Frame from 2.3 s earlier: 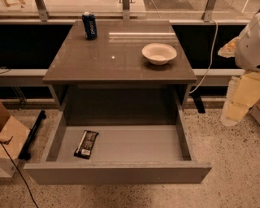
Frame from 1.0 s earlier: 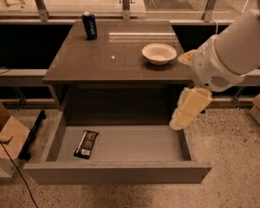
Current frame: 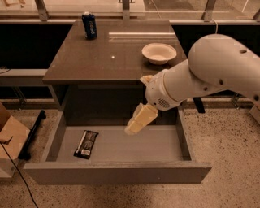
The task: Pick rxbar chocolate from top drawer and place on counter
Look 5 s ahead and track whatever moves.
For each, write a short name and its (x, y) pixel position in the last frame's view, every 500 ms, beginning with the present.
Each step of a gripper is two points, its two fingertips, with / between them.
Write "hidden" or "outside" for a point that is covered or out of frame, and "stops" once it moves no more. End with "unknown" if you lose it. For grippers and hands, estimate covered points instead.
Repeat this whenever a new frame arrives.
robot gripper with yellow fingers: (128, 132)/(141, 79) (123, 133)/(136, 83) (118, 136)/(129, 89) (107, 138)/(120, 93) (98, 141)/(112, 100) (92, 146)/(104, 107) (86, 152)/(98, 113) (81, 158)/(91, 119) (78, 161)/(87, 125) (76, 159)/(86, 129) (76, 156)/(84, 132)

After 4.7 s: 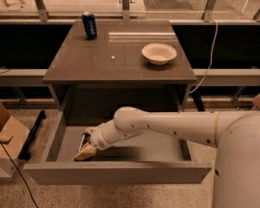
black rxbar chocolate bar: (86, 147) (86, 147) (88, 142) (92, 136) (95, 130) (105, 99) (114, 68) (111, 66) (108, 63) stops
robot gripper with yellow fingers: (76, 158)/(85, 130) (77, 155)/(84, 133) (79, 149)/(86, 129) (82, 142)/(89, 123) (85, 135)/(91, 117) (94, 105)/(100, 84) (103, 74)/(108, 52) (100, 70)/(107, 50) (97, 66)/(106, 49) (98, 66)/(106, 50) (98, 65)/(105, 52)

